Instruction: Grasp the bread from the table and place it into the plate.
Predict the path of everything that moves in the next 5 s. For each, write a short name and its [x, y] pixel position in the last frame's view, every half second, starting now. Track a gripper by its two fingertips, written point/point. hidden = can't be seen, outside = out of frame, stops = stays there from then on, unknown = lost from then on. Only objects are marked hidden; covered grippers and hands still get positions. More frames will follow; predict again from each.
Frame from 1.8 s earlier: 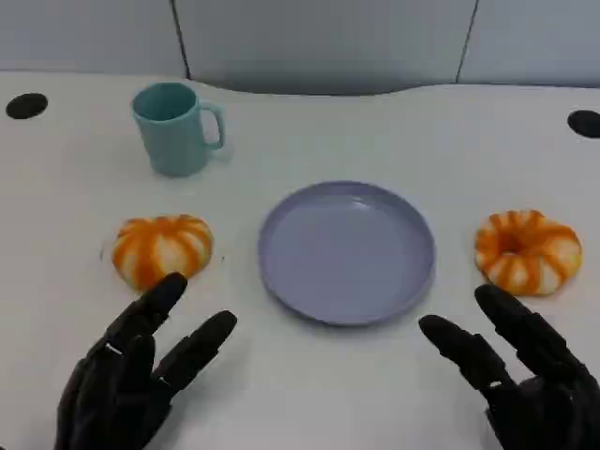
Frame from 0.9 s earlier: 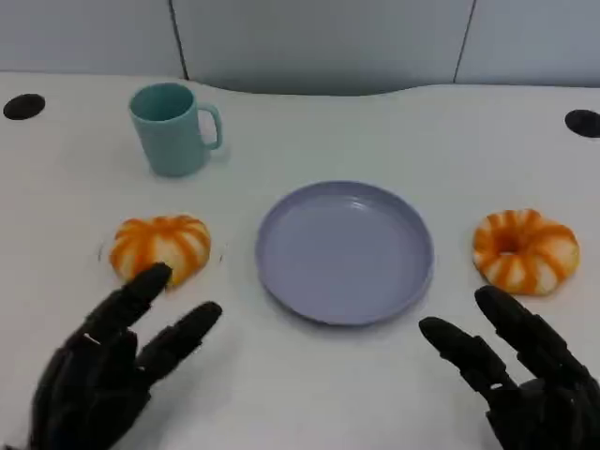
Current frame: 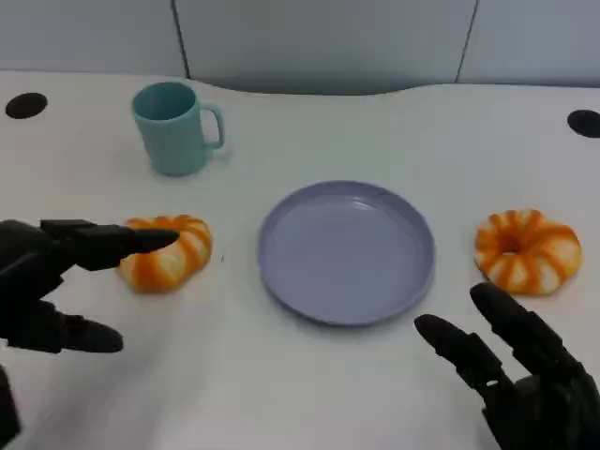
orange striped ring bread: [163, 253] [161, 253] [163, 252] [164, 252] [161, 248] [162, 242] [160, 244] [162, 242] [189, 234] [209, 234] [213, 238]
left gripper: [121, 343]/[177, 235] [136, 295]/[201, 199] [122, 307]/[175, 222] [147, 302]/[191, 232] [158, 276]/[199, 213] [156, 271]/[187, 217] [160, 270]/[186, 221] [164, 273]/[185, 228] [167, 250]/[179, 215] [169, 213]/[189, 188] [172, 204]/[208, 167]
right gripper: [553, 386]/[473, 287] [560, 385]/[480, 283] [561, 382]/[481, 280] [565, 375]/[484, 273] [571, 369]/[492, 265] [573, 371]/[493, 268] [574, 379]/[492, 275] [573, 381]/[490, 277] [567, 374]/[485, 270] [562, 367]/[481, 263] [561, 364]/[480, 261]

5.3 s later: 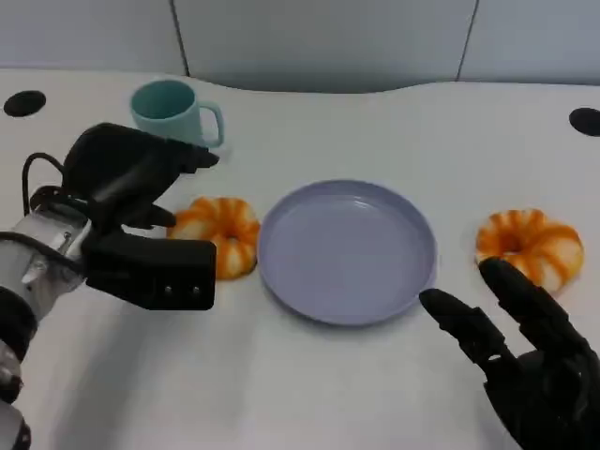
orange striped ring bread: [214, 238] [214, 238] [213, 237] [213, 237] [215, 237] [219, 241] [222, 244] stops
left gripper: [174, 221]/[217, 159] [191, 249]/[236, 178] [194, 260]/[243, 197] [190, 262]/[236, 207] [189, 265]/[231, 216] [196, 267]/[235, 221] [203, 268]/[239, 226] [206, 269]/[241, 229] stops
right gripper: [562, 366]/[482, 262] [565, 373]/[485, 269] [562, 386]/[479, 278] [560, 390]/[477, 280] [560, 395]/[476, 282] [564, 400]/[478, 286] [567, 406]/[481, 290] [568, 408]/[481, 291] [566, 407]/[480, 291] stops

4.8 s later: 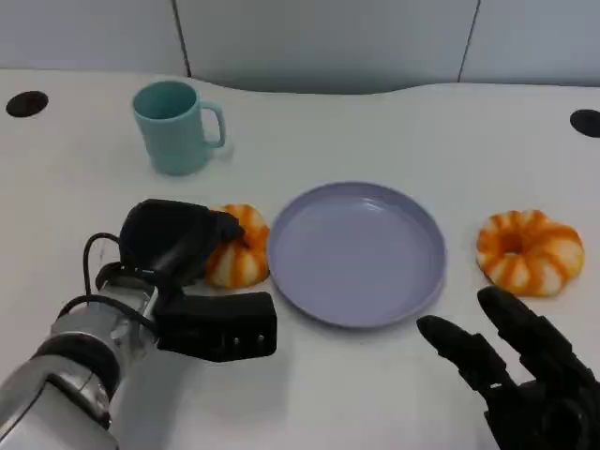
orange striped ring bread: [225, 246] [225, 247] [223, 248] [221, 240] [218, 232] [216, 224] [214, 212] [213, 201] [221, 180] [229, 158] [258, 157]
left gripper: [206, 269]/[242, 232] [204, 270]/[241, 233] [198, 273]/[234, 236] [196, 263]/[233, 229] [195, 253]/[231, 221] [193, 244]/[230, 214] [191, 233]/[227, 204] [189, 222]/[225, 195] [201, 202]/[237, 173] [209, 184]/[244, 155] [239, 181]/[274, 151]
right gripper: [566, 407]/[480, 291] [560, 399]/[476, 286] [562, 397]/[478, 285] [562, 392]/[480, 281] [562, 386]/[482, 277] [562, 381]/[484, 274] [561, 379]/[483, 272] [560, 377]/[482, 270] [554, 367]/[475, 258] [557, 344]/[481, 239] [557, 340]/[481, 236]

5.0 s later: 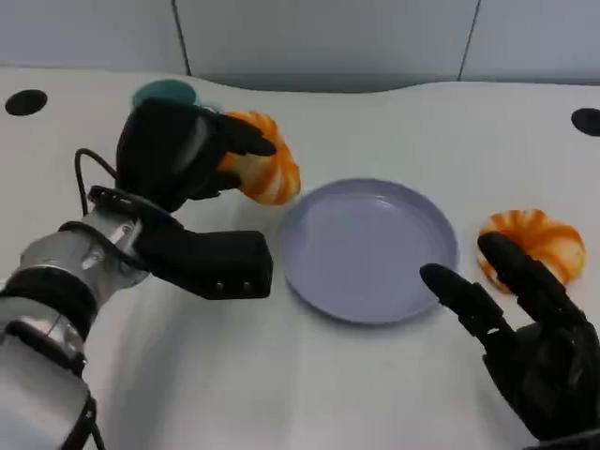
orange striped ring bread: [258, 157] [299, 172] [330, 194] [322, 237] stops
left gripper: [239, 181]/[274, 151] [287, 193]/[323, 165] [329, 208]/[366, 183] [342, 233]/[379, 208] [328, 243]/[368, 200] [283, 235]/[321, 174] [238, 227]/[275, 147] [231, 251]/[242, 170] [213, 265]/[214, 189] [187, 268]/[196, 204] [183, 282]/[190, 220]
right gripper: [557, 340]/[481, 236] [563, 337]/[487, 234] [569, 335]/[493, 233] [572, 339]/[495, 237] [569, 342]/[492, 239] [560, 346]/[483, 243] [551, 350]/[475, 247] [549, 349]/[473, 246] [545, 353]/[467, 250] [542, 364]/[459, 263] [550, 373]/[469, 269]

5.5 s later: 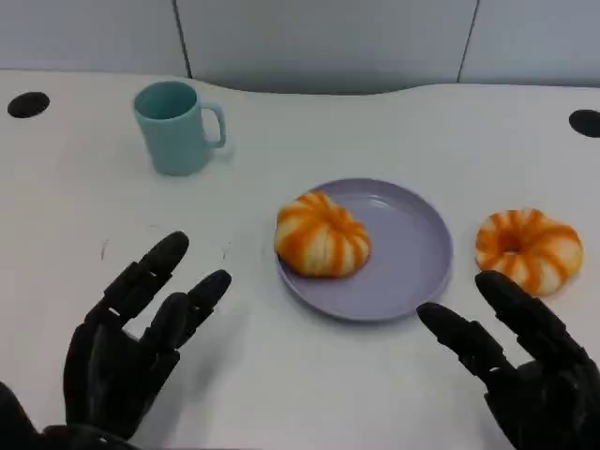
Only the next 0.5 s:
left gripper: [179, 295]/[184, 235] [198, 325]/[206, 266]
right gripper: [559, 381]/[478, 276] [578, 387]/[495, 280]

